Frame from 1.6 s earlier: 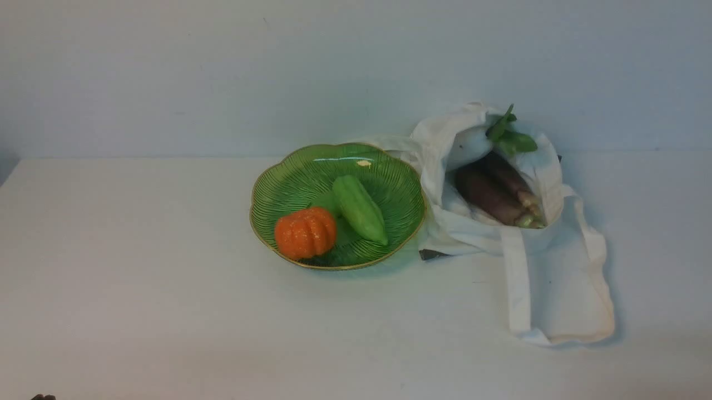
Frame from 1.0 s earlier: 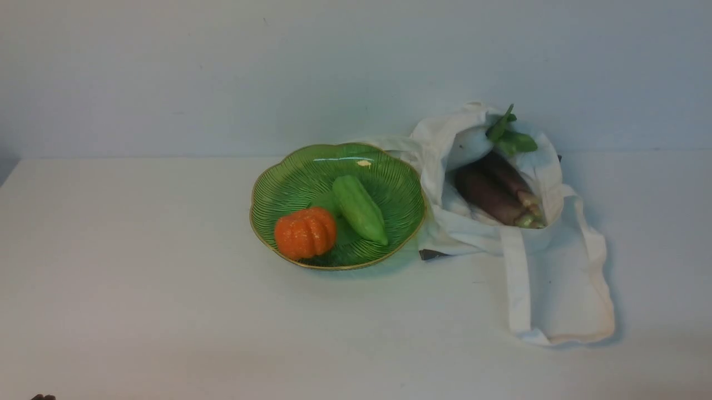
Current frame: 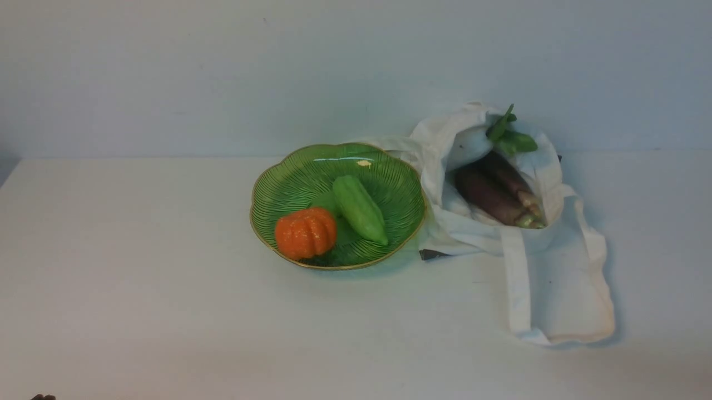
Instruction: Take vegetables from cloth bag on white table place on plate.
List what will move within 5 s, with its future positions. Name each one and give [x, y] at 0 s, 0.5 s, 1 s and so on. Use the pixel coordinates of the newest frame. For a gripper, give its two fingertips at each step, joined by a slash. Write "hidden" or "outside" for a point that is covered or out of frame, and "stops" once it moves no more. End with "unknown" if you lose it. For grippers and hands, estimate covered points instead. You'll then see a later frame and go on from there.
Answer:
purple eggplant: [492, 196] [492, 196] [492, 196] [492, 196] [490, 194] [489, 192] [488, 187] [520, 164] [463, 151] [395, 172] [380, 197]
white radish with green leaves: [487, 142] [487, 142] [487, 142] [487, 142] [488, 143] [489, 144] [487, 149] [480, 170] hidden hidden hidden
green gourd: [359, 209] [359, 209] [359, 209] [359, 209] [359, 209] [359, 209] [359, 209] [359, 209] [359, 209] [349, 207] [341, 203]
robot's right gripper: outside outside [710, 279]/[710, 279] [595, 237]/[602, 237] [511, 207]/[538, 201] [504, 228]/[537, 219] [510, 219]/[532, 213] [560, 209]/[564, 208] [520, 178]/[524, 178] [383, 200]/[403, 201] [364, 176]/[406, 163]

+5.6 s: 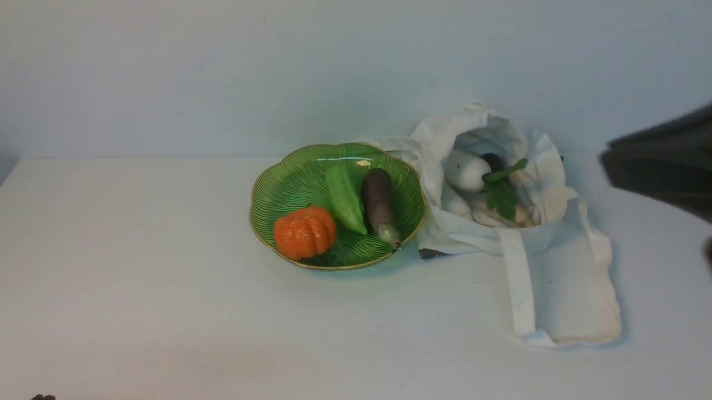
robot's right gripper: [628, 165]/[632, 160] outside [699, 283]/[699, 283] [699, 283]/[699, 283] outside outside outside outside outside stops

